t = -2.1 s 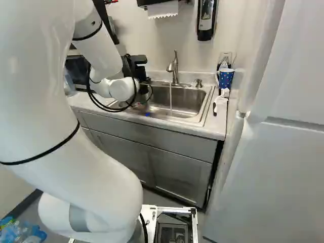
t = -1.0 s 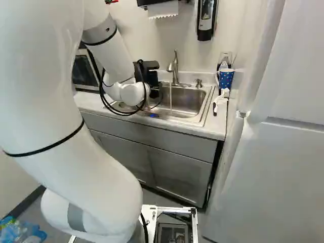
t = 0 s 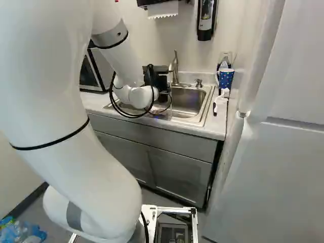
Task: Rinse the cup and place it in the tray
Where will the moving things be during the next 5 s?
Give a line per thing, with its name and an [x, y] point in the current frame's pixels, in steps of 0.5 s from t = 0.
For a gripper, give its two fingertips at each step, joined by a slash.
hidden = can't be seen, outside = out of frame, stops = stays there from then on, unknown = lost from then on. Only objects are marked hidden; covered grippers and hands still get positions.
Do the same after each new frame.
dark plastic cup: [163, 90] [168, 91] [171, 91] stops
black robot gripper: [157, 88]/[170, 89] [163, 89]/[175, 90] [165, 89]/[178, 90] stops

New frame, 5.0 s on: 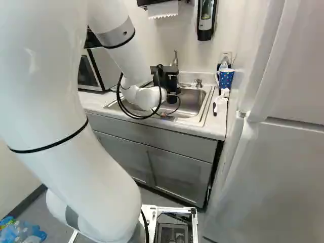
dark plastic cup: [172, 91] [172, 91] [172, 91] [167, 91] [160, 91] [153, 89] [146, 87] [140, 84] stops
black robot gripper: [166, 89]/[179, 90] [166, 89]/[179, 90] [166, 89]/[179, 90] [162, 90]/[174, 91] [154, 89]/[167, 90] [147, 86]/[159, 87] [141, 83]/[152, 86] [134, 80]/[146, 84] [134, 79]/[144, 85] [135, 78]/[143, 86] [136, 76]/[142, 87]

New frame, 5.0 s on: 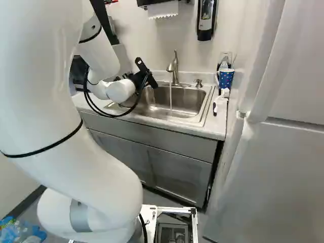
black robot gripper: [136, 76]/[142, 87] [138, 76]/[140, 87] [140, 76]/[139, 88] [141, 76]/[138, 88] [141, 76]/[138, 88] [143, 77]/[137, 87] [144, 78]/[135, 86] [144, 78]/[135, 86] [143, 77]/[137, 87] [140, 76]/[139, 88] [138, 76]/[140, 87]

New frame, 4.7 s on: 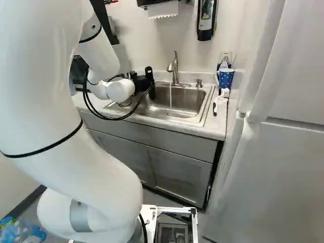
dark plastic cup: [139, 83] [139, 83] [138, 83] [138, 83] [138, 84] [138, 84] [139, 84] [137, 83] [134, 80] [132, 77] [131, 77]
black robot gripper: [139, 76]/[140, 88] [137, 76]/[141, 87] [136, 77]/[142, 87] [135, 78]/[143, 85] [134, 79]/[144, 84] [133, 80]/[144, 83] [133, 81]/[145, 82] [132, 80]/[143, 80] [129, 77]/[141, 77] [127, 74]/[139, 74] [126, 74]/[138, 75]

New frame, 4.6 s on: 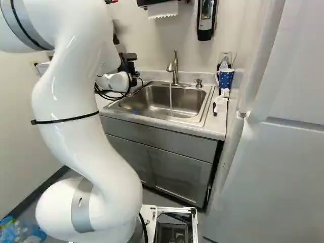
black robot gripper: [126, 73]/[138, 74] [126, 74]/[138, 75] [125, 76]/[137, 76] [125, 76]/[137, 76] [125, 76]/[137, 77] [123, 76]/[138, 77] [121, 76]/[142, 77] [119, 74]/[142, 74] [118, 70]/[141, 70] [117, 65]/[140, 65] [119, 59]/[142, 59]

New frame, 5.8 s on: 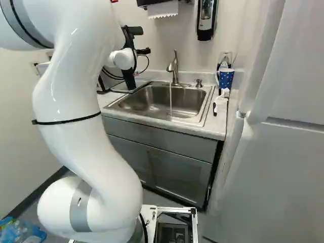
black robot gripper: [127, 51]/[150, 51] [133, 48]/[157, 47] [140, 44]/[164, 43] [147, 41]/[171, 41] [154, 39]/[178, 39] [155, 43]/[178, 43] [158, 44]/[180, 45] [160, 45]/[179, 46] [165, 46]/[178, 46] [170, 46]/[177, 46] [172, 47]/[176, 47]

